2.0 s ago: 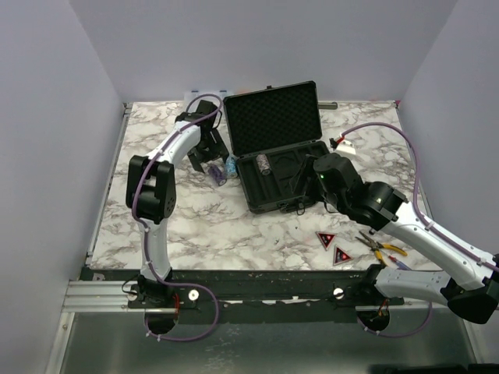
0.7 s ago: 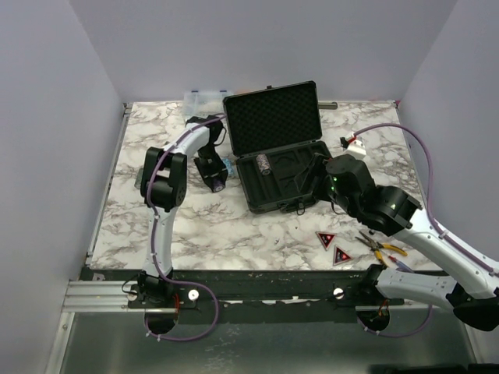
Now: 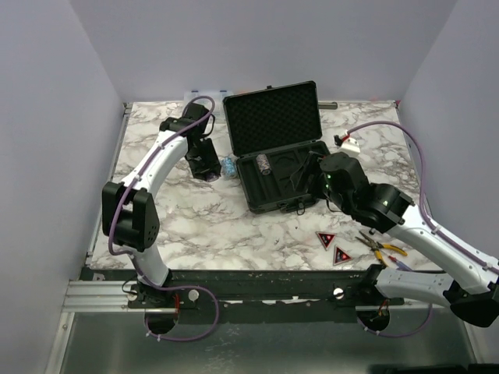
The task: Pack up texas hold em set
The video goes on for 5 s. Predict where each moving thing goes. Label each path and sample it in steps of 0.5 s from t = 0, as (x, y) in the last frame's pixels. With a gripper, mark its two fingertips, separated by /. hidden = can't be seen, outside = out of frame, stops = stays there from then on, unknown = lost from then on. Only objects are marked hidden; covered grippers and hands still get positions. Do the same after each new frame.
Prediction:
purple poker chip stack: (209, 173) (233, 165) (247, 165) (249, 169) (250, 172) (250, 172) hidden (250, 172) stops
robot's left gripper: (210, 179)/(219, 175) (236, 167)/(246, 163) (248, 171)/(257, 167) (250, 177)/(259, 173) (246, 178)/(261, 173) (246, 166)/(262, 160) (256, 184)/(260, 184) (259, 179)/(263, 179) (255, 168)/(259, 169) (227, 161)/(245, 161) (212, 166)/(232, 163)
robot's right gripper: (293, 175)/(314, 180) (290, 176)/(311, 180) (295, 176)/(314, 182) (304, 179)/(324, 186) (309, 180)/(328, 187) (308, 181)/(327, 188) (303, 182)/(322, 188) (304, 183)/(323, 189) (303, 181)/(321, 187) (300, 181)/(319, 187) (298, 182)/(316, 188)

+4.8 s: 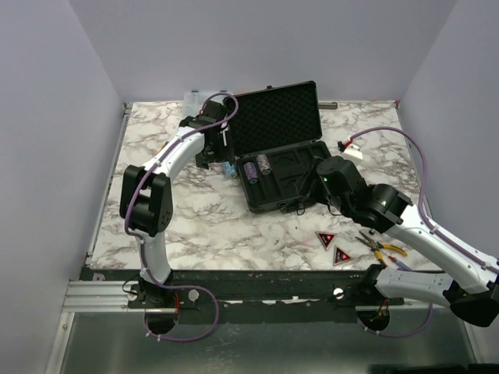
robot's left gripper: (210, 167)/(230, 164) (216, 168)/(231, 165) (214, 185)/(227, 183) (209, 171)/(229, 171) (214, 163)/(228, 165) (213, 169)/(227, 171) (212, 173)/(228, 175) (193, 168)/(214, 168) (163, 201)/(187, 197) (159, 211)/(183, 206) (154, 211)/(179, 206)
robot's right gripper: (298, 182)/(316, 188) (298, 181)/(316, 188) (298, 182)/(316, 188) (300, 184)/(318, 190) (299, 184)/(317, 190) (298, 183)/(317, 189) (295, 181)/(313, 187) (248, 168)/(266, 171) (209, 169)/(228, 172) stops

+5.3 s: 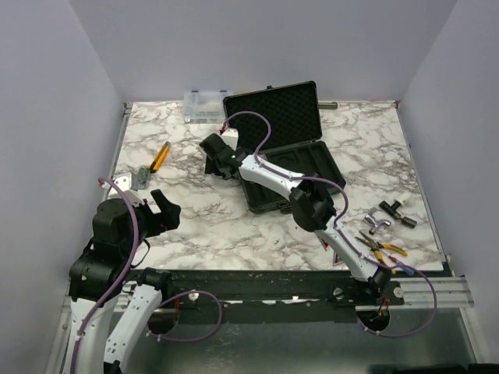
light blue poker chip stack: hidden hidden (214, 148) (239, 172) (253, 191) (253, 192) (253, 190) stops
robot's right gripper: (210, 170)/(226, 172) (211, 173)/(220, 173) (210, 157)/(220, 155) (239, 183)/(249, 181) (247, 193)/(257, 191) (247, 194)/(257, 192) (246, 192)/(256, 189) (246, 190)/(255, 187) (247, 189)/(268, 183) (259, 185)/(266, 183) (260, 195)/(262, 194)

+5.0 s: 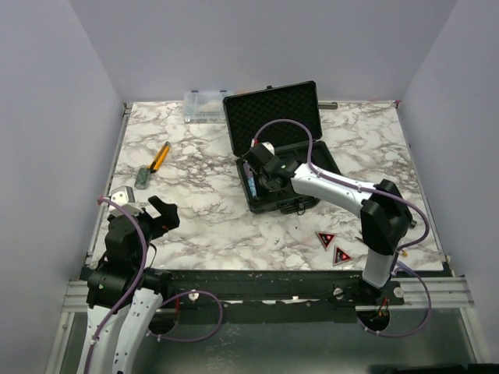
purple poker chip stack: (250, 172) hidden hidden (248, 161) stops
robot's left gripper: (148, 215)/(174, 204) (147, 215)/(174, 204) (148, 215)/(174, 204) (152, 200)/(180, 191) (140, 188)/(166, 176) (133, 171)/(158, 167) (125, 178)/(148, 174) (136, 178)/(146, 177) (136, 179)/(146, 178) (133, 169)/(142, 166) (143, 172)/(151, 167)
robot's right gripper: (260, 195)/(262, 194) (258, 196)/(260, 195) (258, 192)/(260, 191) (257, 181)/(269, 179) (263, 186)/(281, 183) (268, 194)/(286, 190) (267, 198)/(286, 195) (266, 199)/(285, 196) (264, 198)/(283, 195) (262, 194)/(281, 192) (269, 190)/(288, 190)

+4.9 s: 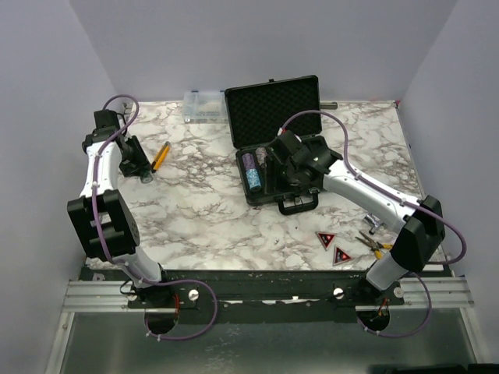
green poker chip stack: (144, 174) (164, 178) (183, 176) (205, 174) (231, 172) (256, 170) (265, 170) (266, 174) (265, 172) (266, 173) (268, 169)
robot's left gripper: (141, 172)/(150, 168) (161, 176)/(169, 172) (182, 174)/(190, 170) (203, 170)/(211, 166) (229, 167)/(238, 164) (252, 168)/(260, 164) (262, 170)/(270, 165) (264, 177)/(273, 173) (264, 170)/(272, 166) (262, 177)/(270, 173) (265, 168)/(273, 165)
robot's right gripper: (267, 190)/(286, 190) (270, 186)/(289, 188) (267, 184)/(285, 186) (268, 176)/(292, 178) (282, 163)/(312, 166) (301, 163)/(331, 167) stops

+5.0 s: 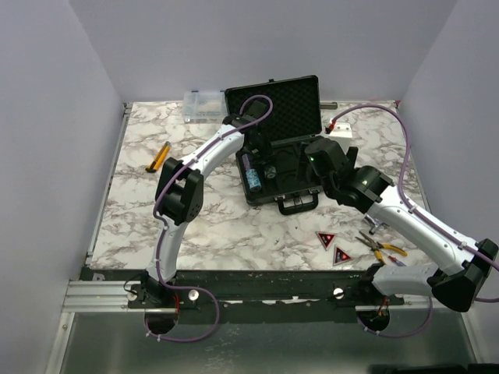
robot's left gripper: (265, 168)/(273, 165) (262, 173)/(271, 170) (261, 172)/(272, 168) (258, 164)/(275, 159) (268, 185)/(272, 185) (276, 182)/(278, 183) (270, 178)/(272, 178) (251, 167)/(262, 169) (206, 181)/(235, 182) (171, 194)/(201, 191) (162, 208)/(191, 204)
robot's right gripper: (303, 165)/(334, 168) (303, 165)/(334, 168) (303, 165)/(334, 168) (303, 166)/(333, 169) (302, 164)/(332, 170) (306, 167)/(336, 175) (309, 169)/(339, 176) (310, 169)/(340, 177) (307, 177)/(336, 186) (304, 188)/(331, 198) (309, 195)/(333, 207)

